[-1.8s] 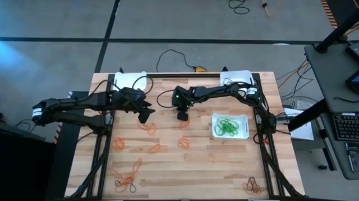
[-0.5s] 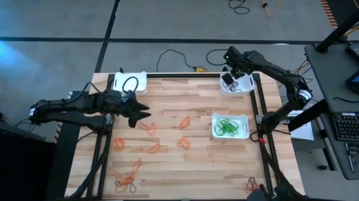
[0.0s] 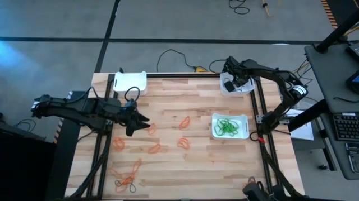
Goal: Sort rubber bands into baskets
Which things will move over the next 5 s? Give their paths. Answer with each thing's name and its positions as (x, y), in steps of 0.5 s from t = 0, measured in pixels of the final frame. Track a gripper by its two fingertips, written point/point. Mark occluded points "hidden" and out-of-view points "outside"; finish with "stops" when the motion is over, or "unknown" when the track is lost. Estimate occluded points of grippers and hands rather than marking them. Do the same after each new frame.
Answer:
black rubber band: (252, 185) (252, 185) (252, 185) (252, 185) (252, 185) (252, 185) (252, 185) hidden hidden hidden (242, 169)
robot's left gripper: (149, 120)/(150, 126) (156, 129)/(158, 134) (157, 133)/(159, 139) (155, 142)/(154, 150) (155, 142)/(155, 150) (155, 142)/(155, 150) (158, 143)/(159, 151) (163, 147)/(163, 155) (164, 148)/(164, 155) (163, 147)/(163, 155) (158, 154)/(157, 162)
robot's right gripper: (239, 83)/(239, 83) (236, 85)/(239, 82) (228, 103)/(232, 99) (234, 164)/(240, 159) (246, 183)/(252, 179) (245, 187)/(252, 184) (248, 188)/(254, 184) (248, 182)/(251, 180) (243, 174)/(243, 174) (229, 155)/(229, 155) (238, 161)/(239, 158)

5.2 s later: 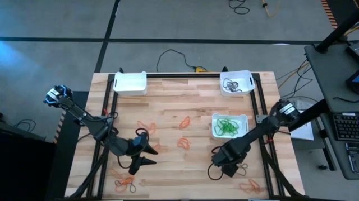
black rubber band: (242, 169) (242, 169) (242, 169) hidden hidden (234, 88) (233, 87) (232, 87) hidden hidden (231, 87)
robot's left gripper: (158, 155)/(156, 163) (158, 155)/(156, 163) (157, 155)/(156, 163) (155, 158)/(153, 167) (155, 157)/(153, 166) (141, 173)/(139, 181) (130, 181)/(128, 188) (126, 187)/(125, 194) (132, 190)/(129, 199) (133, 184)/(129, 192) (134, 185)/(134, 186)
robot's right gripper: (237, 168)/(241, 163) (239, 170)/(242, 166) (238, 167)/(238, 167) (218, 156)/(218, 156) (220, 108)/(220, 108) (236, 77)/(236, 77) (232, 82)/(232, 82) (227, 80)/(233, 80) (225, 72)/(232, 70) (215, 77)/(221, 74) (201, 89)/(207, 84)

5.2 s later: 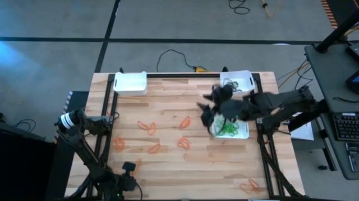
black rubber band: hidden hidden (168, 155) (169, 157) (169, 157) (171, 154) hidden (225, 79) (229, 84) (231, 87) (230, 87)
robot's left gripper: (135, 183)/(135, 183) (156, 159)/(156, 159) (170, 153)/(170, 153) (169, 156)/(169, 156) (169, 157)/(169, 157) (168, 155)/(168, 157) (149, 146)/(150, 155) (140, 143)/(141, 152) (138, 131)/(140, 139) (137, 126)/(139, 131) (142, 122)/(144, 129)
robot's right gripper: (198, 103)/(203, 96) (187, 132)/(191, 124) (180, 159)/(182, 151) (172, 159)/(174, 151) (172, 159)/(172, 155) (172, 156)/(172, 156) (176, 132)/(176, 132) (215, 80)/(215, 80) (232, 72)/(232, 72) (234, 85)/(234, 85) (228, 80)/(233, 79)

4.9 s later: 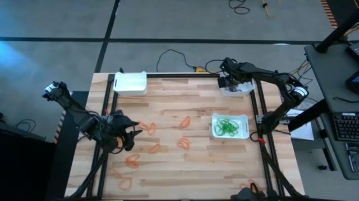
robot's left gripper: (140, 124)/(142, 130) (147, 119)/(149, 127) (148, 122)/(150, 130) (154, 126)/(156, 134) (155, 142)/(156, 151) (153, 146)/(155, 151) (154, 137)/(154, 137) (143, 81)/(143, 81) (135, 80)/(135, 80) (134, 85)/(135, 86) (135, 74)/(142, 77)
robot's right gripper: (229, 82)/(234, 81) (216, 76)/(223, 72) (189, 108)/(193, 100) (183, 120)/(187, 111) (185, 122)/(188, 113) (187, 123)/(190, 114) (195, 114)/(198, 104) (205, 95)/(208, 87) (208, 98)/(211, 90) (214, 107)/(215, 100) (212, 106)/(214, 99)

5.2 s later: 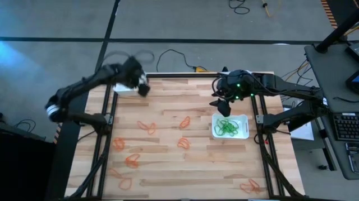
orange rubber band: (152, 128) (152, 128) (152, 128) hidden hidden hidden hidden hidden (135, 86) hidden hidden
robot's left gripper: (140, 84)/(146, 89) (150, 117)/(155, 123) (150, 122)/(157, 127) (152, 126)/(157, 130) (153, 128)/(153, 128) (152, 113)/(152, 113) (135, 81)/(135, 81) (134, 84)/(134, 84) (133, 82)/(138, 84) (142, 108)/(148, 114) (140, 124)/(142, 132)
robot's right gripper: (210, 104)/(212, 96) (209, 107)/(211, 100) (209, 108)/(211, 101) (209, 106)/(212, 99) (208, 106)/(212, 100) (203, 102)/(207, 95) (202, 101)/(205, 93) (201, 106)/(204, 99) (202, 109)/(203, 101) stops

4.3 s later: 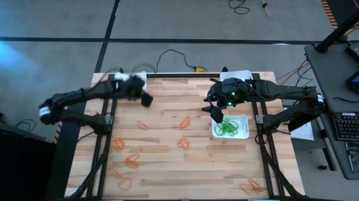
orange rubber band: (142, 125) hidden hidden hidden hidden hidden hidden (135, 86) stops
robot's left gripper: (142, 92)/(149, 96) (139, 122)/(143, 130) (146, 125)/(146, 133) (146, 123)/(145, 131) (146, 126)/(146, 128) (155, 114)/(155, 114) (139, 76)/(139, 76) (136, 83)/(136, 83) (136, 76)/(142, 78) (160, 105)/(164, 112) (176, 115)/(179, 122)
robot's right gripper: (202, 109)/(204, 101) (202, 109)/(204, 101) (202, 109)/(204, 101) (202, 109)/(204, 101) (202, 109)/(204, 101) (202, 108)/(203, 100) (201, 105)/(198, 96) (198, 107)/(199, 98) (198, 105)/(200, 97) (206, 121)/(206, 112) (209, 121)/(210, 112)

